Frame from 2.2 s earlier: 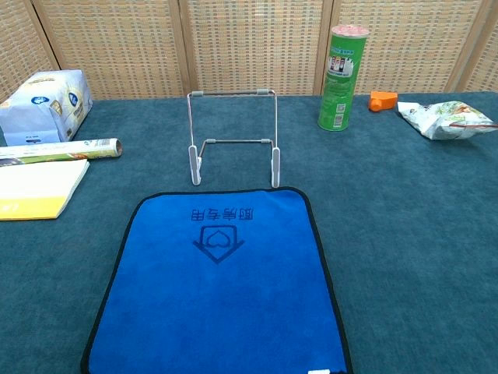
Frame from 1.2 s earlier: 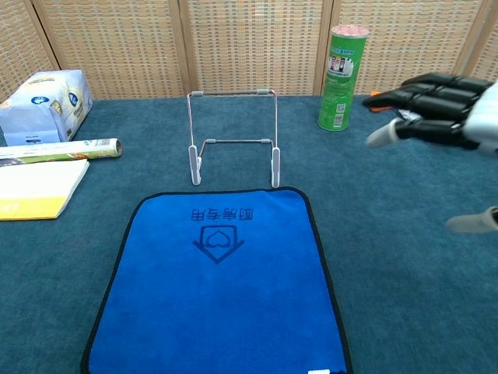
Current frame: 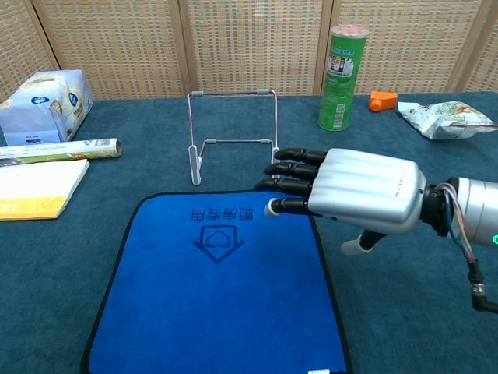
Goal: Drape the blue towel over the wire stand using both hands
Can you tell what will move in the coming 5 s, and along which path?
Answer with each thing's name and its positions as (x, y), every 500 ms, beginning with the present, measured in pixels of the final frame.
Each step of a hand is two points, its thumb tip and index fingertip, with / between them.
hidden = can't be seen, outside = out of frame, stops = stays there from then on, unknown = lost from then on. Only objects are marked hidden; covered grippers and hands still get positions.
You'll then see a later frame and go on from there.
left robot hand: outside outside outside outside outside outside outside outside (32, 218)/(96, 143) (64, 242)/(130, 174) (107, 274)/(177, 217)
right robot hand: (343, 249)/(267, 213) (336, 258)/(260, 226) (338, 254)/(261, 225) (338, 261)/(263, 235) (320, 263)/(244, 237) (297, 256)/(234, 228) (283, 249)/(251, 237) (280, 247)/(267, 242) (281, 242)/(269, 238) stops

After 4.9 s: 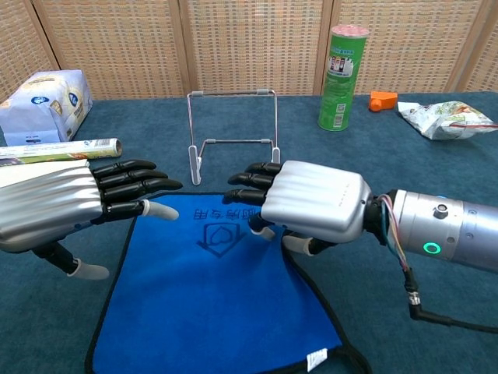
blue towel: (218, 281) (218, 281) (219, 280) (219, 280) (220, 279) (224, 277) (224, 273) (219, 246) (215, 206) (216, 159) (217, 126)
left robot hand: (107, 273)/(177, 216) (107, 275)/(176, 224) (115, 278)/(185, 230) (125, 280)/(186, 239) (129, 278)/(185, 240) (142, 256)/(183, 244) (145, 242)/(160, 248) (135, 210)/(153, 208) (130, 166)/(153, 155) (147, 110)/(170, 96) (153, 73)/(177, 59)
right robot hand: (284, 241)/(272, 237) (282, 237)/(270, 233) (282, 235)/(270, 231) (282, 235)/(269, 231) (282, 233)/(271, 229) (285, 232)/(274, 228) (289, 229)/(277, 224) (285, 202)/(272, 194) (272, 159)/(259, 148) (256, 109)/(244, 95) (259, 77)/(248, 64)

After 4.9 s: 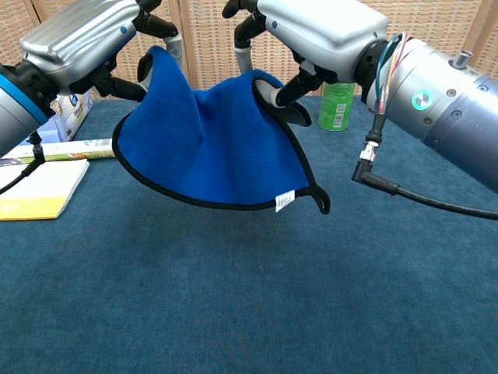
blue towel: (216, 133) (219, 97) (218, 68) (223, 53) (224, 65) (223, 93) (225, 107) (230, 116) (233, 119) (234, 123) (231, 125)
left robot hand: (152, 79)/(177, 65) (157, 48)/(178, 33) (158, 11)/(176, 0) (161, 3)/(178, 0) (156, 24)/(171, 8) (155, 64)/(165, 44) (157, 86)/(166, 65) (159, 99)/(169, 79) (163, 105)/(173, 86) (162, 108)/(178, 82) (156, 107)/(171, 44)
right robot hand: (258, 85)/(247, 72) (261, 45)/(251, 30) (259, 14)/(251, 1) (266, 4)/(259, 0) (274, 22)/(268, 8) (274, 56)/(269, 46) (280, 74)/(274, 63) (288, 81)/(282, 71) (293, 83)/(286, 74) (295, 87)/(285, 72) (298, 90)/(280, 53)

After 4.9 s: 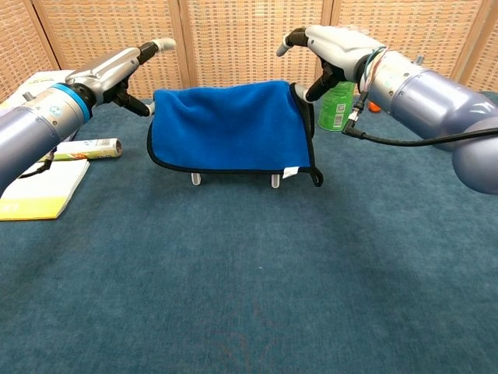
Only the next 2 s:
left robot hand: (158, 106)/(174, 44) (147, 111)/(160, 44) (114, 103)/(123, 31) outside outside
right robot hand: (297, 89)/(279, 54) (300, 95)/(284, 49) (338, 97)/(321, 37) (416, 118)/(394, 33) (477, 142)/(463, 45)

